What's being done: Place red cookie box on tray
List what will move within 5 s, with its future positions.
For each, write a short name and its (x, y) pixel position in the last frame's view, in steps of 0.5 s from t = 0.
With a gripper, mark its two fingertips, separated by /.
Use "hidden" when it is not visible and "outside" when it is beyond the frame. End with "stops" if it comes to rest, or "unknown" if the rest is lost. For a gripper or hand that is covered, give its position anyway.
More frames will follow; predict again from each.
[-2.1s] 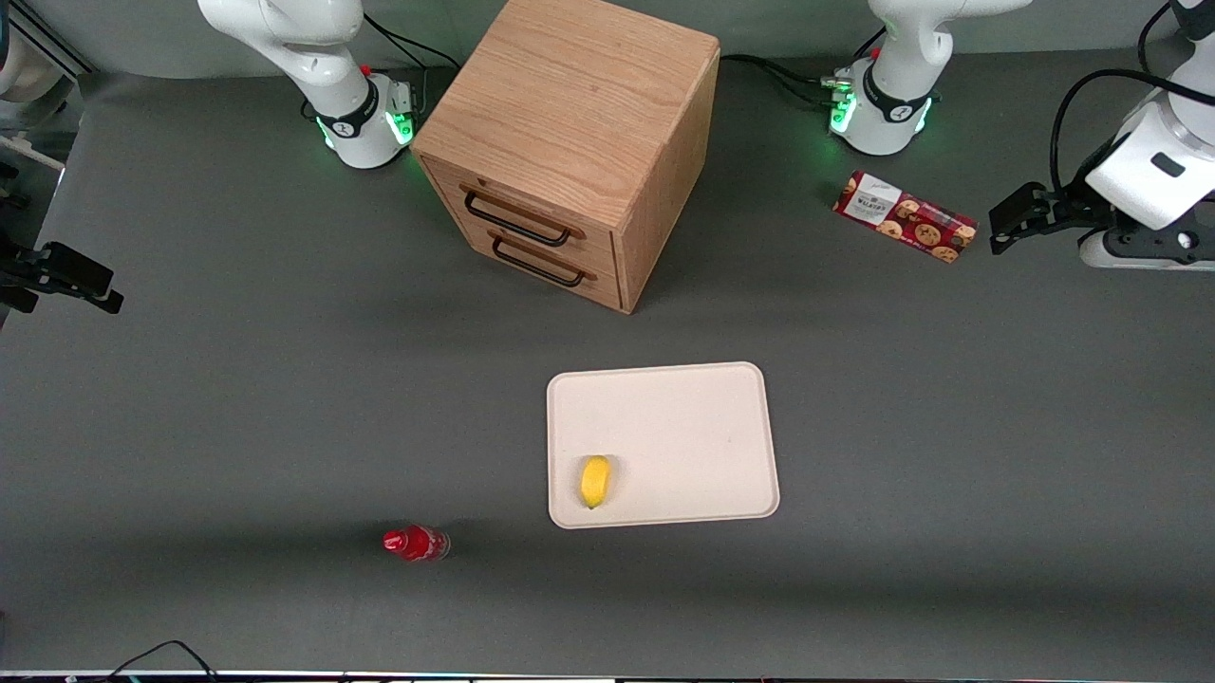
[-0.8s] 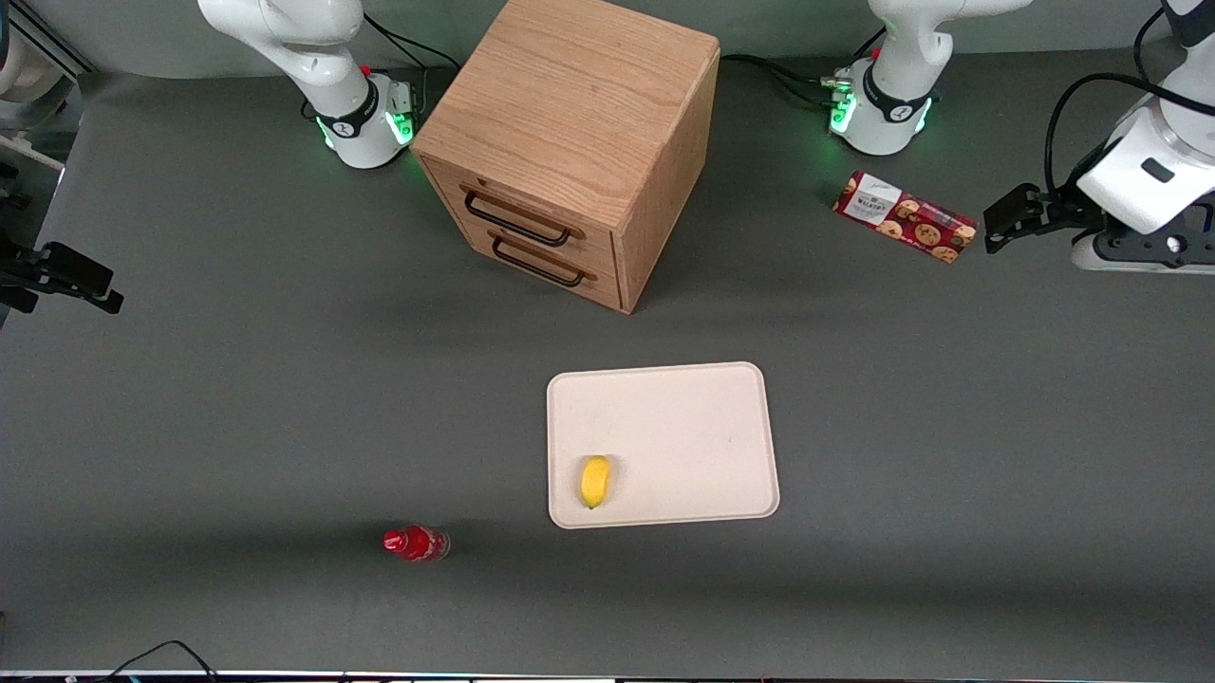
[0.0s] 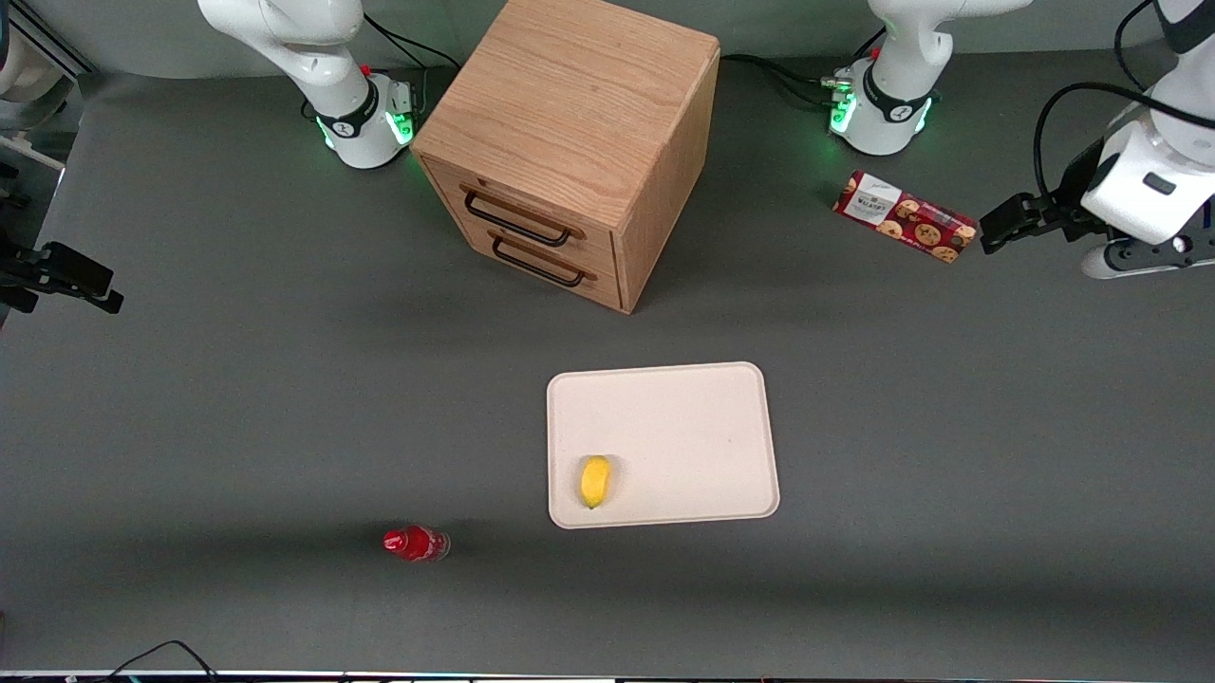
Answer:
gripper: (989, 246)/(1064, 234) (994, 226)/(1055, 201) (955, 203)/(1004, 175) (923, 212)/(966, 186) (917, 217)/(957, 190) (908, 229)/(947, 202) (908, 229)/(945, 201) (901, 225)/(937, 196) (895, 221)/(931, 192) (895, 230)/(921, 208) (903, 223)/(910, 217)

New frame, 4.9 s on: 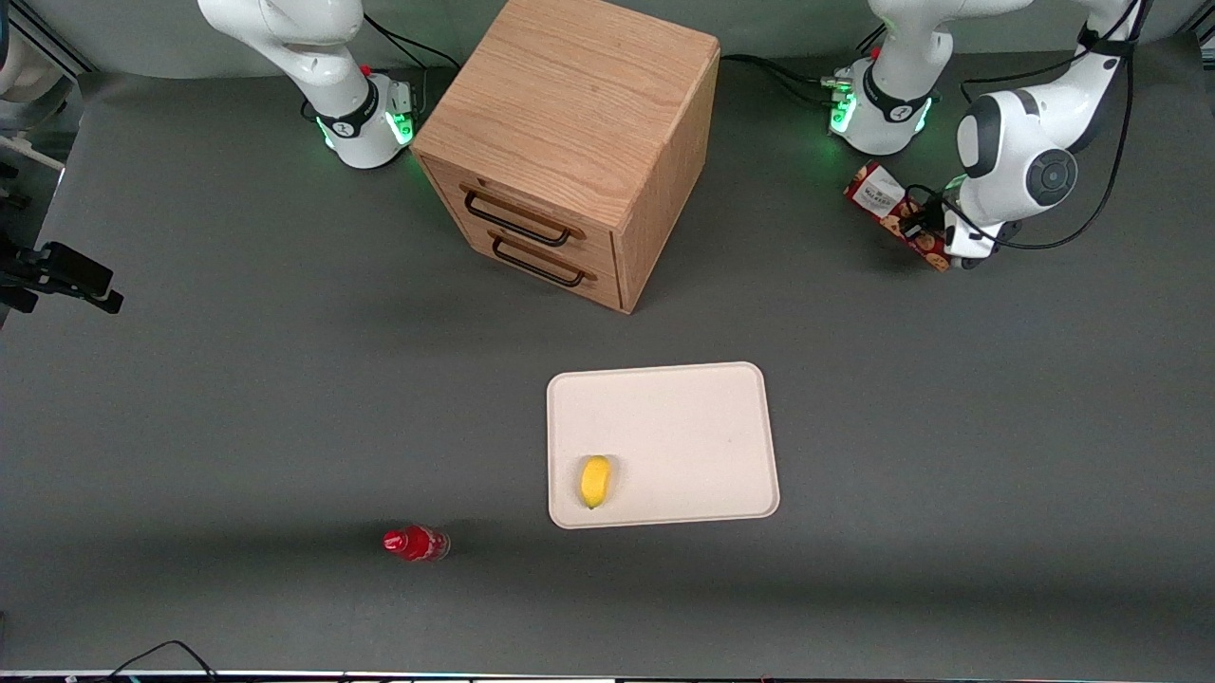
red cookie box: (902, 216) (913, 220) (971, 181) (1001, 166) (931, 217) (847, 335) (778, 383) (748, 397) (741, 403) stops
gripper: (903, 224)/(910, 217) (914, 219)/(916, 218) (967, 190)/(969, 189) (1005, 163)/(1007, 162) (908, 219)/(911, 218) (846, 341)/(848, 341) (776, 386)/(778, 386) (748, 398)/(750, 398) (744, 406)/(746, 406) (743, 416)/(745, 416) (726, 422)/(758, 419)

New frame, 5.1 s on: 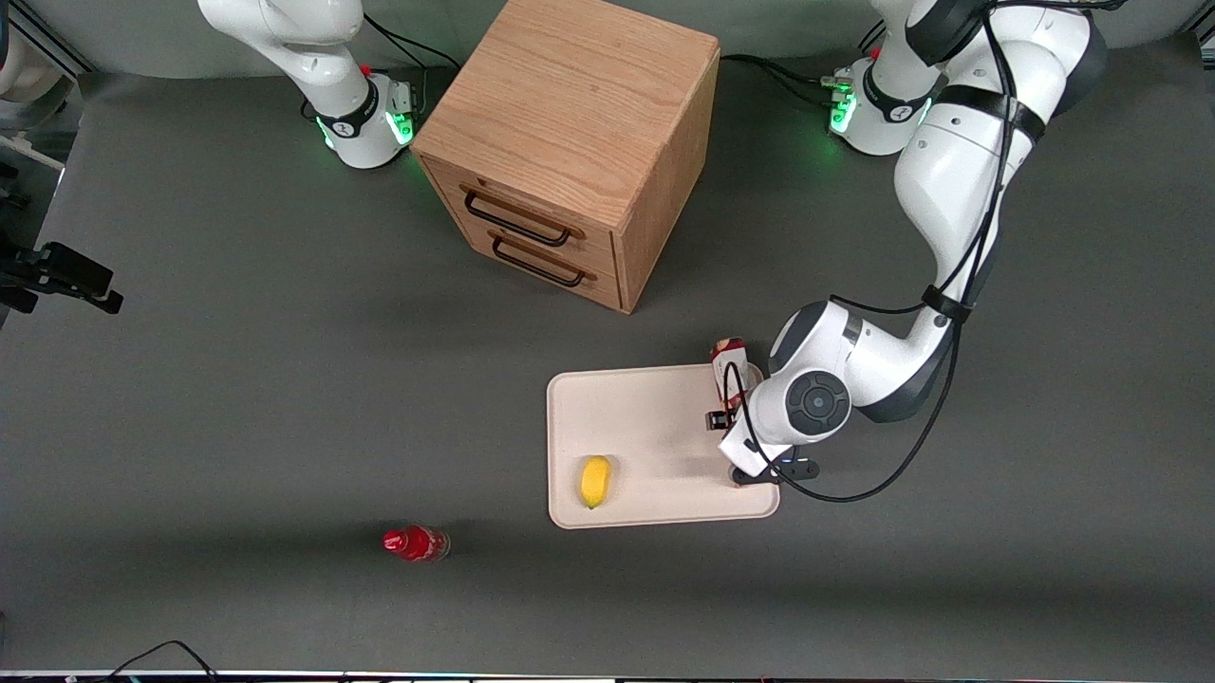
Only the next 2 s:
gripper: (723, 423)/(761, 419) (728, 421)/(783, 416) (819, 348)/(889, 341) (989, 289)/(1070, 277) (998, 232)/(1075, 221)

